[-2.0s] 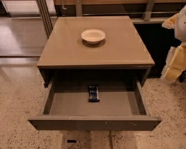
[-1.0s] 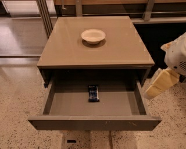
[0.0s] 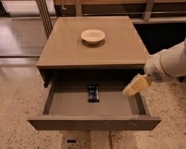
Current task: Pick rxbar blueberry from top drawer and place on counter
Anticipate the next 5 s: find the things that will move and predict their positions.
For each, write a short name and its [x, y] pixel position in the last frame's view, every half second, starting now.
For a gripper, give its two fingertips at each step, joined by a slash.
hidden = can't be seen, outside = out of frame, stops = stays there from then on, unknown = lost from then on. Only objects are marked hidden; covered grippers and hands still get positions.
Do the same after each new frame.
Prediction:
robot gripper with yellow fingers: [124, 94]/[147, 58] [119, 96]/[142, 65] [115, 98]/[137, 73] [108, 99]/[130, 75] [100, 100]/[121, 77] [91, 101]/[113, 78] [87, 102]/[108, 78] [87, 100]/[107, 79] [87, 99]/[106, 79] [85, 98]/[104, 80] [81, 98]/[99, 81]

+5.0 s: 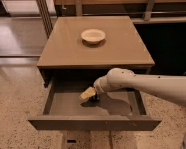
dark blue RXBAR snack bar: [94, 93] [94, 93] [94, 93] [94, 93] [94, 93] [94, 93] [94, 93] [94, 92] [93, 91] [91, 90] [90, 89]
robot gripper with yellow fingers: [81, 98]/[99, 81] [81, 101]/[97, 83] [82, 102]/[97, 83] [83, 100]/[96, 83] [84, 98]/[96, 84] [85, 97]/[95, 83] [85, 97]/[95, 84] [89, 93]/[94, 88] [88, 92]/[93, 88] [86, 91]/[92, 87] [85, 90]/[90, 86]

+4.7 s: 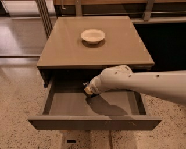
dark blue RXBAR snack bar: [91, 89] [89, 89] [87, 88] [89, 84] [99, 69] [103, 60] [106, 55] [110, 51] [114, 46] [116, 43] [117, 47]
robot gripper with yellow fingers: [86, 91]/[91, 87] [84, 90]/[89, 86] [82, 89]/[87, 85] [83, 85]/[89, 79] [93, 72]/[99, 65] [98, 63]/[103, 55] [101, 58]/[106, 51] [105, 53]/[110, 47] [109, 48]/[114, 42] [111, 45]/[117, 39] [110, 47]/[120, 37]

